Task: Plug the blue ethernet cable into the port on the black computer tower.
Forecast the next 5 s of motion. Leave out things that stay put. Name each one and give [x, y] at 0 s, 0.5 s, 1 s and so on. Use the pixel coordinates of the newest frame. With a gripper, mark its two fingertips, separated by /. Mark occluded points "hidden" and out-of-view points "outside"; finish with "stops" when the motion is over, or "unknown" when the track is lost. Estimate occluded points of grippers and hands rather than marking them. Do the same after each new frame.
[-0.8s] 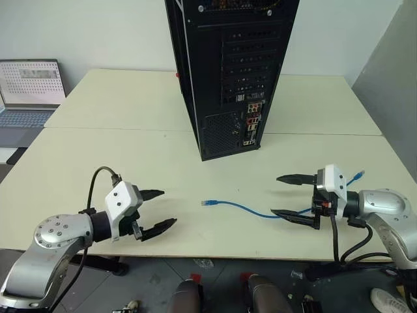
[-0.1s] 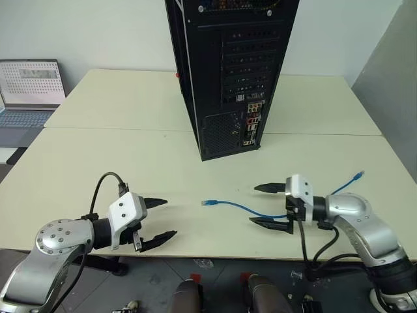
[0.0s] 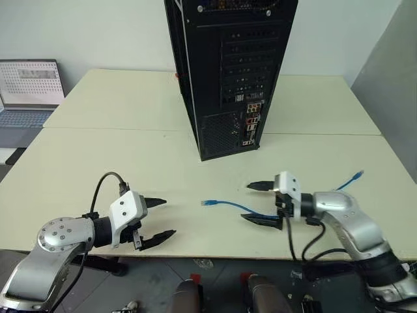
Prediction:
left gripper: [167, 202]/[177, 230] [168, 203]/[177, 232] [180, 198]/[188, 226] [191, 193]/[200, 220] [200, 195]/[204, 213] [200, 201]/[202, 208] [203, 198]/[204, 204] [207, 192]/[206, 200] [211, 187]/[209, 195] [214, 182]/[211, 192] [214, 182]/[211, 191]
right gripper: [246, 186]/[240, 215] [227, 193]/[223, 218] [226, 196]/[223, 211] [224, 198]/[224, 204] [223, 199]/[223, 202] [224, 199]/[224, 203] [231, 191]/[230, 212] [229, 186]/[228, 206] [224, 184]/[222, 197] [221, 183]/[219, 192] [222, 184]/[218, 194]

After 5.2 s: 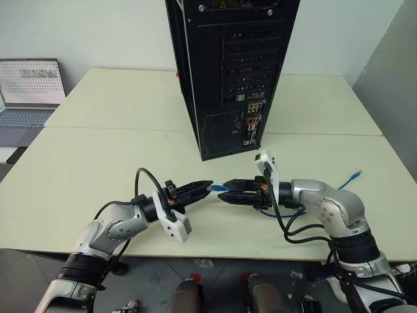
blue ethernet cable: [285, 213] [285, 214] [285, 215] [288, 209] [297, 197] [299, 190] [297, 190] [297, 190] [296, 189] [293, 187] [288, 186]
left gripper: [214, 181]/[211, 191] [214, 182]/[212, 191] [214, 181]/[211, 190] [213, 167]/[218, 181] [211, 145]/[227, 161] [213, 133]/[232, 150] stops
right gripper: [223, 185]/[218, 196] [221, 185]/[218, 192] [221, 186]/[218, 190] [230, 172]/[228, 175] [253, 138]/[250, 141] [259, 125]/[256, 128] [258, 128]/[255, 130] [258, 128]/[255, 130] [257, 126]/[254, 129] [253, 123]/[250, 126] [249, 121]/[245, 124]

